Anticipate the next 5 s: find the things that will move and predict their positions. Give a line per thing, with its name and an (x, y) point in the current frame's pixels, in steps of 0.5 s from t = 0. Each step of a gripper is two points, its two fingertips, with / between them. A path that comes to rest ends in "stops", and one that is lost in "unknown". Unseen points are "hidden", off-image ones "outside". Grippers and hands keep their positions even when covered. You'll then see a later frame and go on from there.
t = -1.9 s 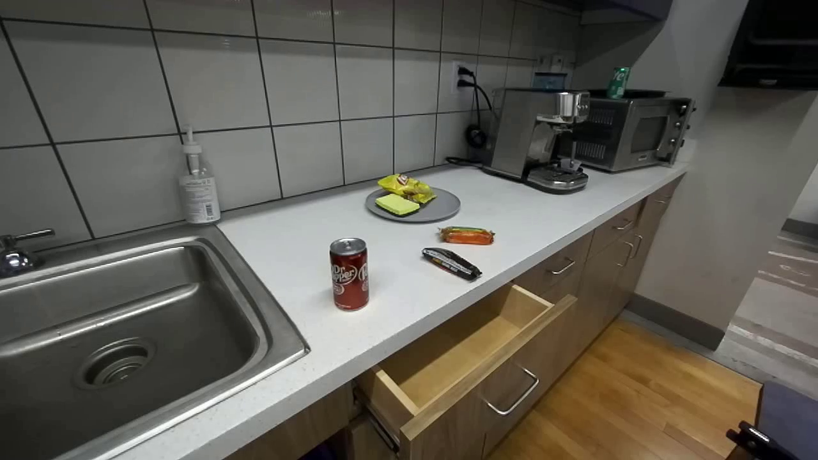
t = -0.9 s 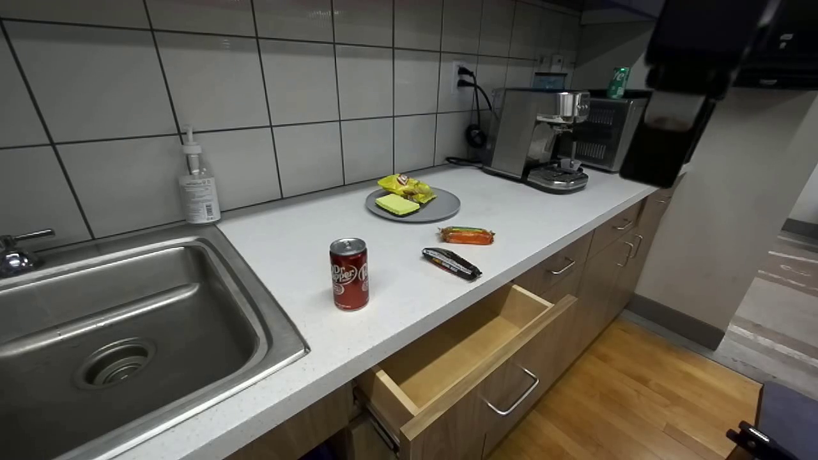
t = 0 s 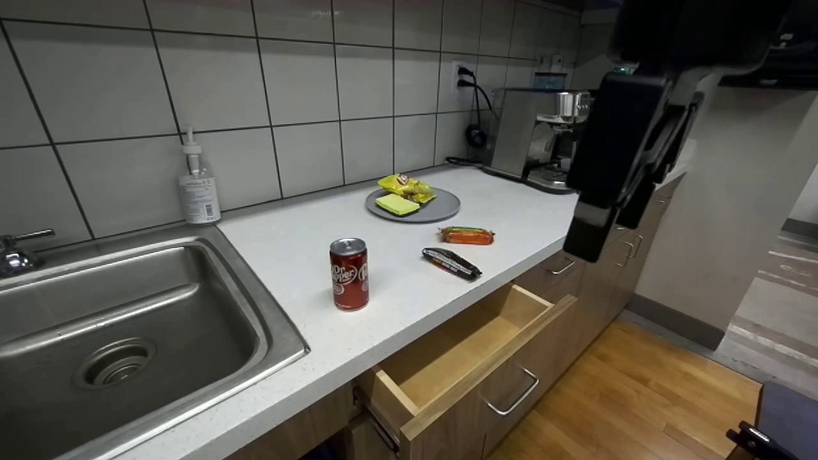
gripper: (614, 222)/(580, 252) (599, 246)/(563, 278) (581, 264)/(543, 294) (560, 285)/(520, 313) (544, 306)/(505, 334) (528, 316)/(489, 344) (519, 318)/(483, 344) (506, 315)/(470, 340) (498, 316)/(462, 339) (498, 326)/(462, 350) (499, 333)/(464, 357)

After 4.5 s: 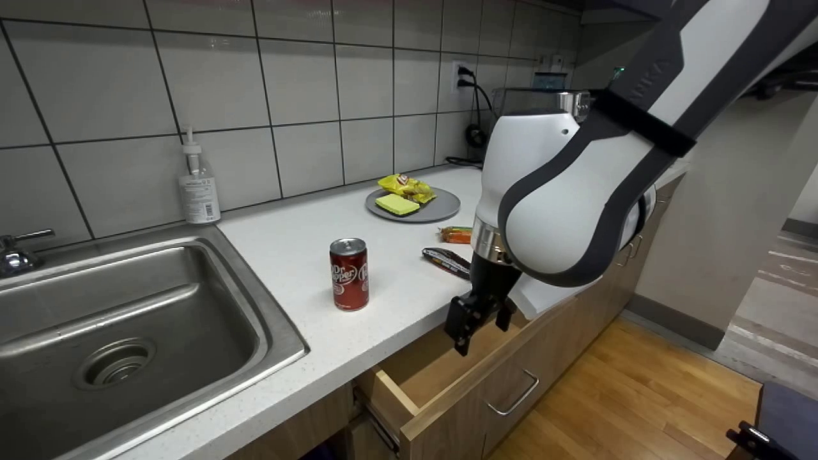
wooden drawer: (465, 368) (465, 368) (465, 368) (465, 368) (468, 369) (477, 375) (488, 381) (495, 384) (501, 387) stops
gripper: (498, 327)/(462, 351) (499, 334)/(464, 358) (494, 337)/(459, 361) (495, 340)/(460, 365) (498, 342)/(463, 367) (516, 355)/(482, 382) (541, 370)/(506, 400) (565, 380)/(529, 412) (580, 387)/(544, 420) (593, 392)/(556, 427) (588, 374)/(551, 406)

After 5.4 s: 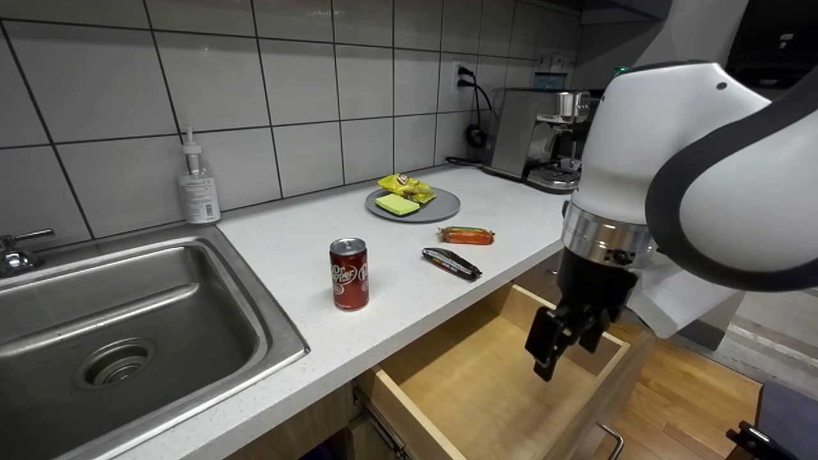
gripper: (582, 348)/(544, 376) (566, 305)/(526, 328) (544, 262)/(504, 279) (534, 232)/(497, 246) (515, 221)/(481, 235) (498, 217)/(465, 231) (486, 221)/(455, 235) (483, 224)/(452, 239) (483, 224)/(452, 239) (480, 233)/(449, 248) (471, 242)/(440, 258)

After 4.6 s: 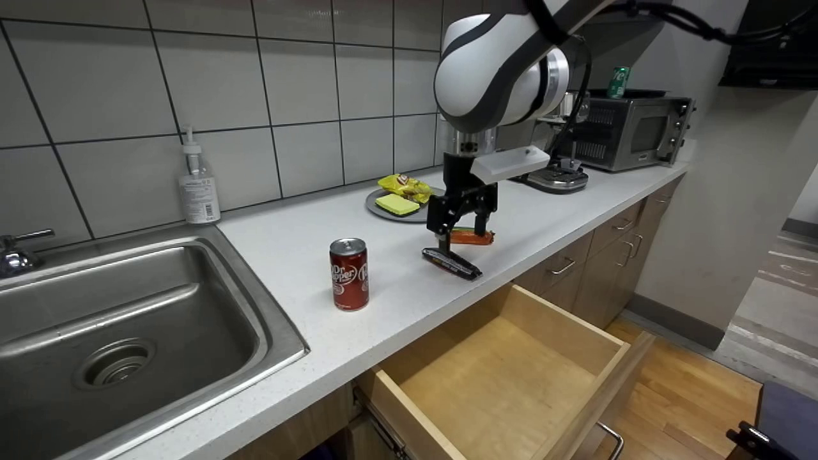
dark brown candy bar: (451, 263) (451, 263) (451, 263) (451, 263) (451, 263) (449, 264) (446, 260) (449, 258) (464, 270) (490, 294) (517, 314)
gripper: (478, 235)/(447, 250) (470, 243)/(439, 259) (465, 246)/(435, 262) (461, 248)/(431, 265) (452, 258)/(436, 267) (445, 262)/(440, 265) (442, 258)/(436, 261) (443, 253)/(437, 256) (458, 267)/(452, 270) (482, 291)/(476, 295) (509, 309)/(502, 314)

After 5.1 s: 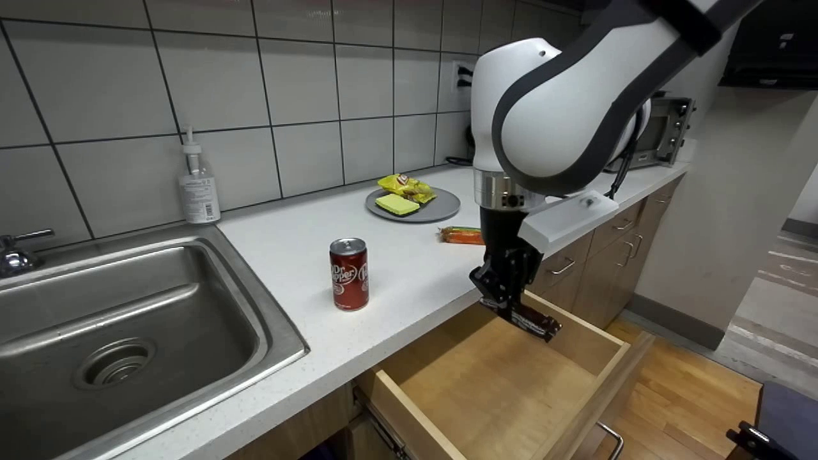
dark brown candy bar: (520, 317) (531, 330) (525, 342) (512, 362) (493, 370) (474, 378) (460, 381) (453, 381) stops
gripper: (511, 312)/(505, 316) (521, 324)/(515, 329) (515, 336)/(509, 342) (502, 354)/(496, 360) (491, 366)/(485, 372) (470, 374)/(463, 379) (457, 375)/(450, 380) (449, 370)/(442, 375) (454, 362)/(434, 378) (461, 349)/(425, 378) (465, 338)/(427, 365)

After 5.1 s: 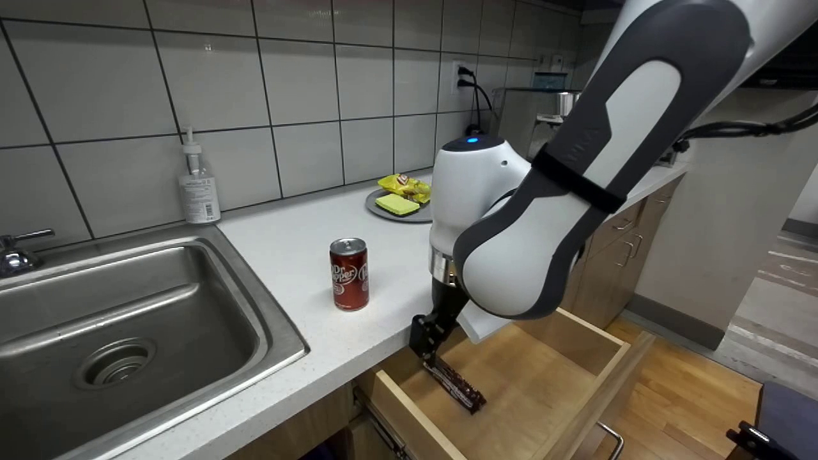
gripper: (469, 336)/(431, 362) (478, 313)/(440, 338) (478, 290)/(440, 314) (480, 268)/(442, 289) (489, 243)/(455, 262) (484, 227)/(458, 247) (475, 220)/(455, 240) (470, 221)/(453, 240) (469, 225)/(455, 243) (475, 219)/(463, 235) (470, 230)/(459, 246)

